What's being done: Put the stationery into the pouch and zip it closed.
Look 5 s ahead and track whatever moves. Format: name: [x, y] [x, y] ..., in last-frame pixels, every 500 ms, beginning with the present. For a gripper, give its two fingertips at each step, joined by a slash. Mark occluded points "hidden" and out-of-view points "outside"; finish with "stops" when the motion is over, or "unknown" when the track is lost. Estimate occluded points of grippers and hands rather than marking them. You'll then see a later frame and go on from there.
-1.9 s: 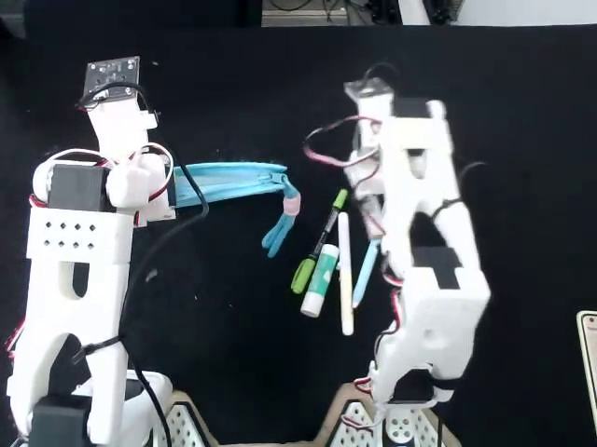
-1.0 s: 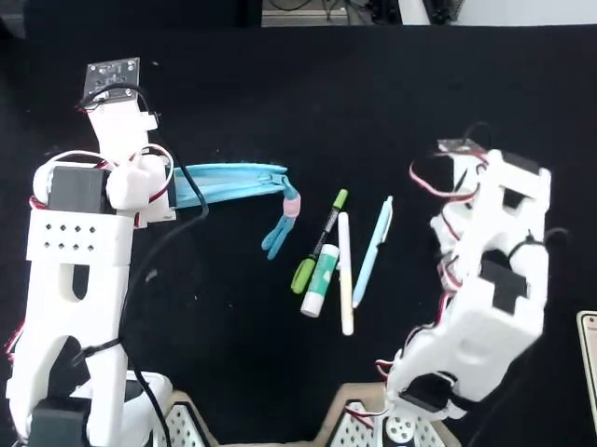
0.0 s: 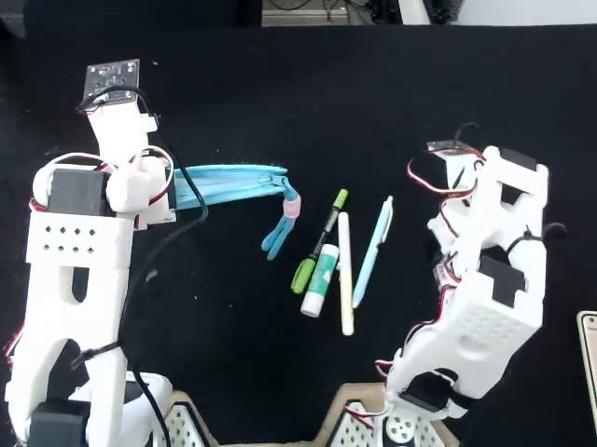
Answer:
pale pink eraser: hidden hidden hidden [245, 179] [225, 175] [216, 173] [208, 187] [195, 192] [188, 195] stops
right gripper: [437, 255]/[454, 257] [414, 230]/[433, 223] [324, 209]/[345, 191] [231, 184]/[253, 164] [212, 180]/[234, 162] [204, 179]/[224, 160] [251, 185]/[286, 160] [328, 194]/[366, 182] [370, 203]/[405, 202] [376, 213]/[405, 215] [374, 216]/[394, 216]

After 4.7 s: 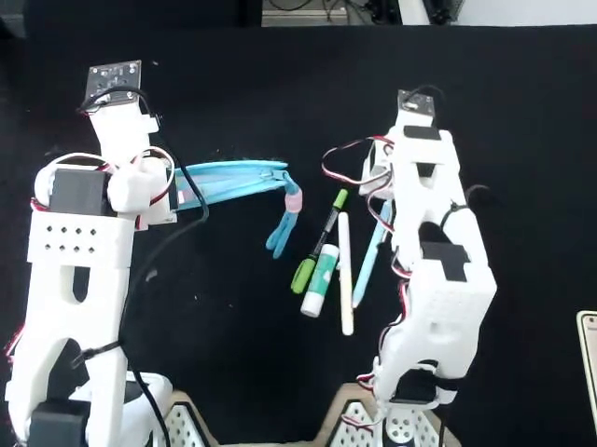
light blue pen: [372, 251] [370, 254] [378, 252] [385, 248] [388, 234] [351, 216] [290, 204] [264, 195] [239, 185] hidden hidden
right gripper: [377, 216]/[404, 219] [371, 216]/[385, 214] [372, 220]/[384, 217] [374, 216]/[386, 213] [375, 193]/[389, 189] [340, 176]/[359, 166] [285, 185]/[308, 167] [265, 184]/[286, 167] [245, 183]/[263, 167] [277, 199]/[297, 187] [308, 214]/[331, 206]

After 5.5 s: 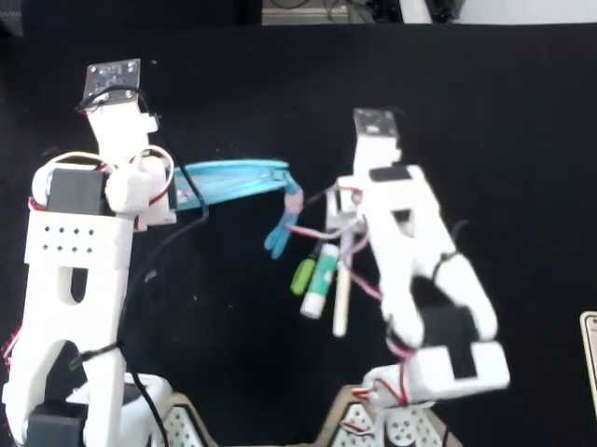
white pen: [343, 274] [344, 277] [383, 270] [392, 269] [399, 267] [404, 267] [414, 257] [379, 232] [314, 214] [261, 192] [244, 189]
right gripper: [340, 229]/[366, 226] [342, 231]/[358, 228] [368, 229]/[382, 225] [373, 236]/[386, 231] [377, 241]/[389, 235] [382, 242]/[393, 235] [392, 229]/[404, 222] [357, 204]/[372, 193] [304, 190]/[323, 175] [259, 183]/[279, 164] [239, 179]/[257, 162]

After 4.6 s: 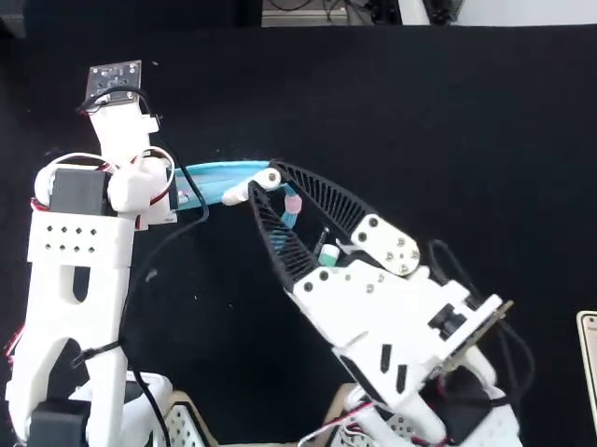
white pen: [251, 187] [243, 190] [235, 187] [227, 183] [213, 190] stops
green and white glue stick: [320, 280] hidden hidden hidden [320, 280] [320, 280] [320, 280] [320, 280] [319, 283] [361, 273] [382, 273]
right gripper: [251, 182]/[271, 162] [236, 179]/[254, 162] [229, 180]/[246, 163] [222, 181]/[238, 165] [252, 202]/[289, 163] [334, 187]/[363, 176] [345, 206]/[367, 203] [328, 248]/[353, 248] [318, 261]/[340, 262] [352, 255]/[372, 253] [368, 259]/[387, 251]

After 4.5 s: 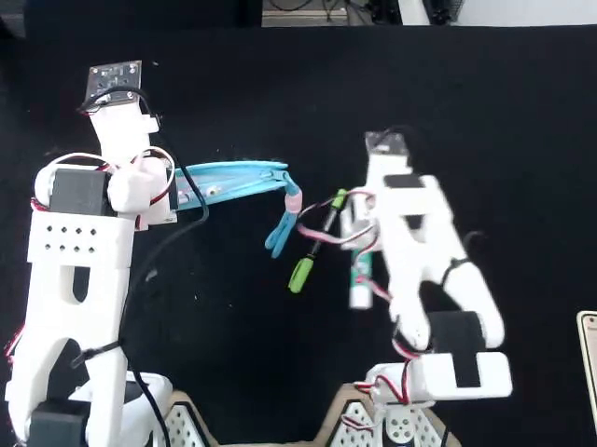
green and white glue stick: [361, 273] [382, 273] [399, 271] [398, 262] [325, 229] [264, 196] [251, 168] [243, 161] [237, 164] [241, 183] [244, 187]
right gripper: [352, 255]/[372, 253] [368, 259]/[387, 251] [381, 260]/[398, 248] [381, 251]/[399, 238] [303, 228]/[329, 205] [242, 199]/[272, 171] [235, 168]/[262, 144] [225, 160]/[251, 137] [218, 162]/[243, 141] [226, 183]/[250, 161] [245, 188]/[270, 165]

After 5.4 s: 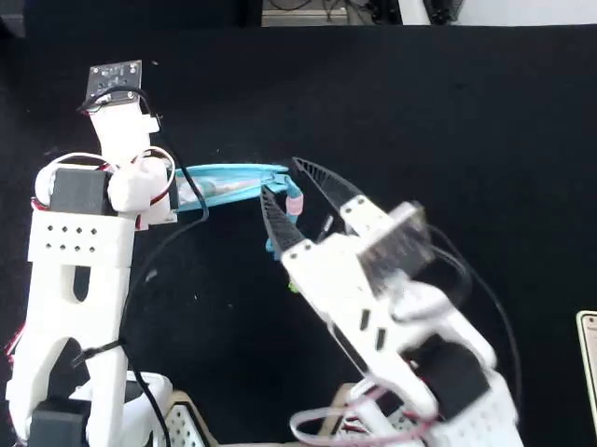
green and black marker: [317, 241] [317, 241] [320, 243] [337, 249] [353, 256] [370, 261] [386, 265] [397, 269] [401, 274] hidden [388, 221]
right gripper: [263, 186]/[294, 157] [303, 188]/[334, 182] [337, 191]/[367, 202] [344, 202]/[368, 208] [352, 213]/[369, 213] [358, 223]/[370, 219] [362, 230]/[373, 223] [365, 236]/[376, 227] [369, 241]/[380, 232] [374, 218]/[387, 209] [359, 183]/[374, 172]

